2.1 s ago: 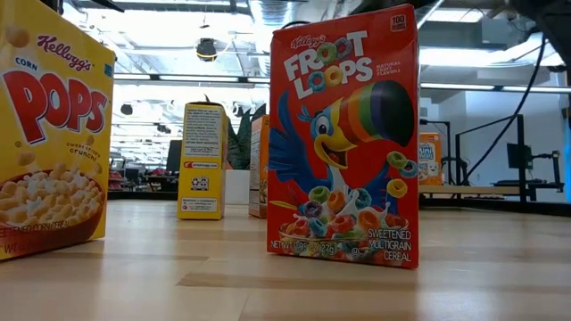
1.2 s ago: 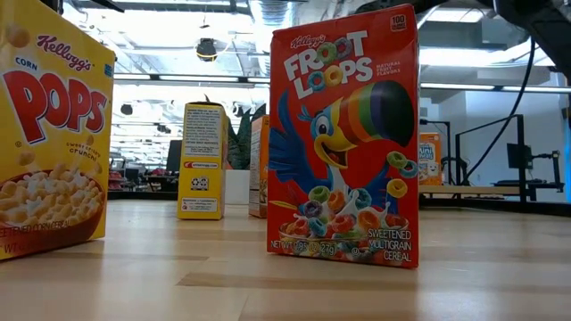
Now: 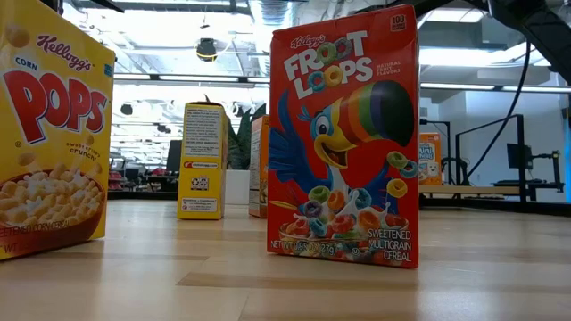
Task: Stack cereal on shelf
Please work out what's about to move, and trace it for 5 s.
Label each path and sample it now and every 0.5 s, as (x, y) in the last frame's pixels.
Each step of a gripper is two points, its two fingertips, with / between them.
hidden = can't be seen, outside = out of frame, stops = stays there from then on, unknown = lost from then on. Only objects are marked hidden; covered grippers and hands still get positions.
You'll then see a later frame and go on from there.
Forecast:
right gripper: (344, 149)/(352, 149) (342, 149)/(355, 149) (341, 149)/(357, 149) (364, 130)/(377, 129) (387, 111)/(397, 109) (410, 93)/(418, 89) outside outside outside outside outside

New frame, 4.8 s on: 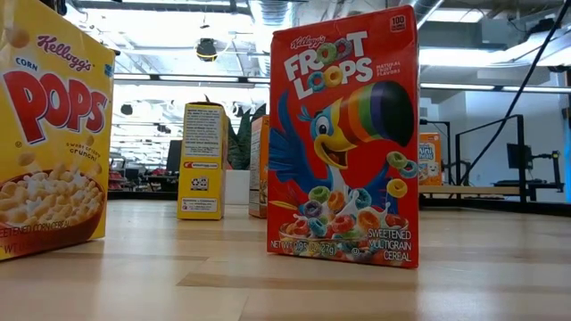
orange Mini-Wheats cereal box: hidden hidden hidden hidden (443, 87) (424, 125) (434, 146) (438, 154) stops
left gripper: (121, 2)/(122, 0) (121, 2)/(122, 0) (121, 2)/(122, 0) (122, 5)/(123, 0) (122, 8)/(123, 0) (123, 12)/(125, 0) (125, 17)/(127, 0) (128, 23)/(129, 0) stops
right gripper: outside outside outside outside (432, 61)/(428, 59) (418, 103)/(414, 102) (428, 128)/(425, 127) (432, 136)/(428, 135) (434, 138)/(430, 136) (437, 138)/(430, 136) (458, 105)/(454, 100)

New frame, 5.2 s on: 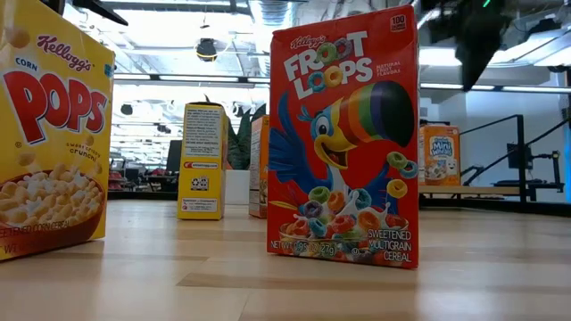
red Froot Loops cereal box: hidden hidden hidden hidden hidden hidden hidden hidden hidden (517, 45) (479, 75)
right gripper: (467, 92)/(463, 86) outside outside outside outside outside outside outside outside (526, 11)/(520, 7) (485, 48)/(480, 45)

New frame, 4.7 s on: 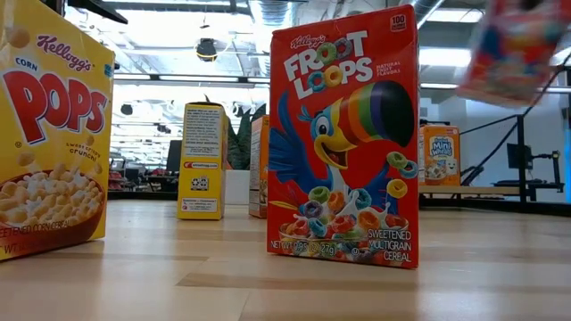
red Froot Loops cereal box: (517, 45) (454, 96) (404, 137) hidden hidden hidden hidden hidden hidden hidden hidden
right gripper: (526, 11)/(520, 7) (458, 73)/(453, 70) (396, 125)/(391, 124) (375, 137)/(372, 135) (371, 143)/(367, 141) (372, 143)/(366, 141) (372, 142)/(363, 140) (354, 111)/(346, 110) (357, 67)/(348, 69) outside outside

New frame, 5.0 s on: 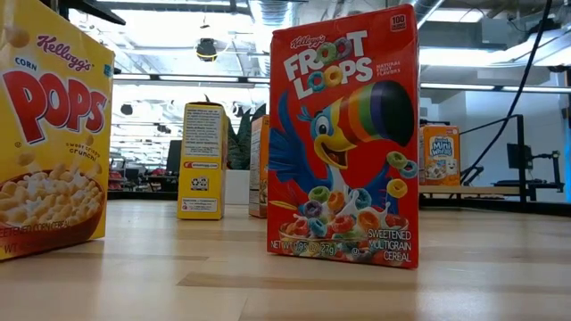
yellow Corn Pops cereal box: (203, 160) (203, 160) (203, 160) (203, 160) (203, 160) (204, 161) (211, 161) (218, 161) (225, 162) (254, 162) (260, 162)
left gripper: (126, 24)/(127, 0) (119, 9)/(119, 0) (113, 8)/(113, 0) (115, 22)/(115, 0) (120, 47)/(122, 15) (125, 122)/(133, 80) (151, 152)/(163, 114) (176, 183)/(194, 148) (196, 203)/(218, 164) (215, 202)/(237, 163) (191, 159)/(206, 114)
right gripper: outside outside (282, 31)/(290, 29) (238, 43)/(252, 37) (213, 72)/(226, 59) outside outside outside outside (261, 29)/(272, 20) (285, 21)/(294, 15)

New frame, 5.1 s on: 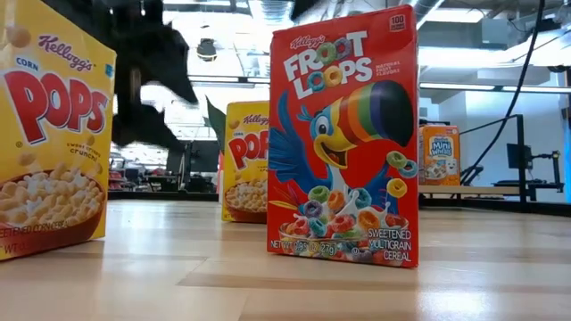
yellow Corn Pops cereal box: (260, 162) (260, 162) (260, 162) (260, 162) (258, 162) (255, 162) (259, 154) (278, 110) (293, 75) hidden hidden
left gripper: (185, 149)/(197, 103) (177, 60)/(179, 0) (170, 51)/(169, 0) (167, 58)/(168, 1) (166, 62)/(169, 3) (166, 62)/(169, 4) (166, 62)/(169, 4) (166, 62)/(169, 4) (167, 62)/(170, 5) (170, 60)/(175, 6) (173, 67)/(184, 19)
right gripper: (291, 20)/(299, 14) (297, 40)/(294, 17) (283, 73)/(282, 55) (272, 110)/(263, 92) (274, 121)/(262, 106) (272, 122)/(264, 108) (273, 112)/(269, 104) (286, 68)/(282, 64) (307, 38)/(304, 37) (362, 65)/(358, 63) (362, 103)/(358, 101)

